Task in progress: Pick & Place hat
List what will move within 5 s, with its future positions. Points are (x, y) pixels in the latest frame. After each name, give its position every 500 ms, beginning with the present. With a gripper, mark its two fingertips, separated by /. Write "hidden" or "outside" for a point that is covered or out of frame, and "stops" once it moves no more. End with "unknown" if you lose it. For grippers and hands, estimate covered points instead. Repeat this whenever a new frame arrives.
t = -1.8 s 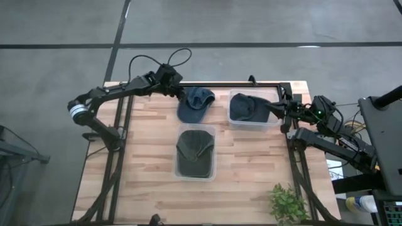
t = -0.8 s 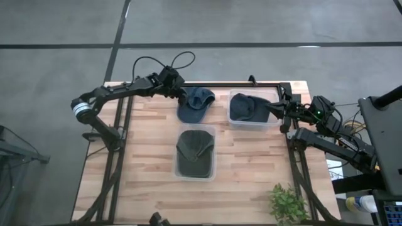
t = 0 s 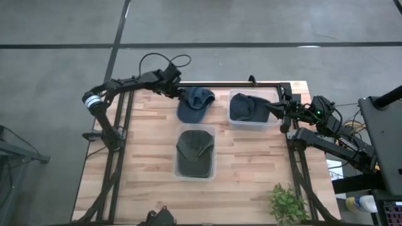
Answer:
blue baseball cap: (195, 105) (194, 105) (194, 105) (195, 105) (193, 100) (188, 78) (189, 66) (186, 69) (201, 53) (217, 60) (217, 57)
robot's left gripper: (179, 96)/(185, 98) (177, 102)/(184, 104) (178, 104)/(184, 106) (183, 105)/(186, 106) (182, 102)/(182, 102) (172, 78)/(172, 78) (176, 69)/(176, 69) (174, 76)/(173, 76) (188, 59)/(188, 59) (205, 67)/(205, 67) (204, 65)/(204, 65)
robot's right gripper: (264, 105)/(264, 105) (264, 105)/(264, 105) (264, 105)/(264, 105) (264, 105)/(264, 105) (264, 105)/(264, 105) (264, 105)/(264, 105) (264, 105)/(264, 105) (264, 105)/(264, 105) (263, 103)/(263, 103) (253, 95)/(254, 93) (243, 79)/(247, 72)

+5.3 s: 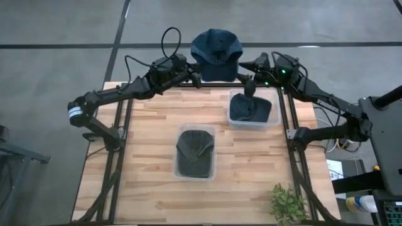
blue baseball cap: (217, 55) (217, 55) (217, 56) (227, 53) (246, 65) (255, 75) (254, 83) (252, 92) (250, 95) (254, 103) (255, 106)
robot's left gripper: (203, 63)/(203, 63) (203, 64)/(203, 64) (203, 65)/(204, 66) (203, 66)/(204, 68) (185, 86)/(187, 88) (179, 92)/(180, 94) (178, 96)/(180, 98) (166, 100)/(167, 102) stops
robot's right gripper: (234, 73)/(238, 65) (224, 66)/(228, 60) (226, 63)/(226, 63) (235, 57)/(235, 57) (248, 71)/(248, 71) (262, 80)/(262, 80) (254, 82)/(254, 82) (262, 93)/(262, 93) (253, 85)/(253, 85) (260, 96)/(260, 96) (259, 101)/(259, 101)

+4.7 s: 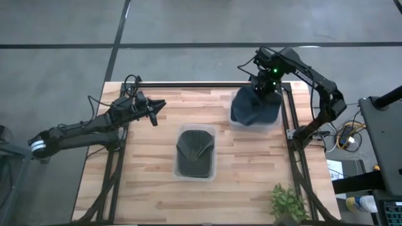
robot's right gripper: (260, 100)/(260, 100) (259, 101)/(259, 101) (261, 105)/(261, 103) (266, 101)/(267, 94) (260, 89)/(260, 85) (255, 92)/(255, 92) (253, 96)/(253, 96) (253, 98)/(253, 98) (251, 104)/(251, 104) (248, 114)/(248, 114) (245, 105)/(245, 105)

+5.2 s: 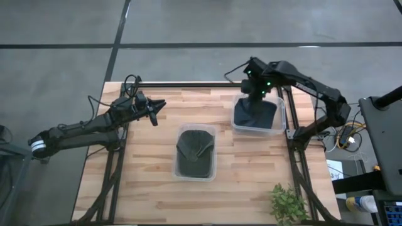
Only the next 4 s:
robot's left gripper: (165, 101)/(166, 102) (165, 100)/(166, 102) (165, 103)/(166, 105) (162, 116)/(161, 118) (162, 128)/(161, 130) (155, 126)/(155, 129) (154, 128)/(154, 131) (159, 136)/(158, 139) (160, 127)/(160, 129)
robot's right gripper: (247, 102)/(247, 102) (257, 91)/(257, 91) (268, 99)/(268, 99) (268, 113)/(268, 113) (263, 118)/(263, 118) (262, 110)/(262, 110) (258, 110)/(258, 110) stops

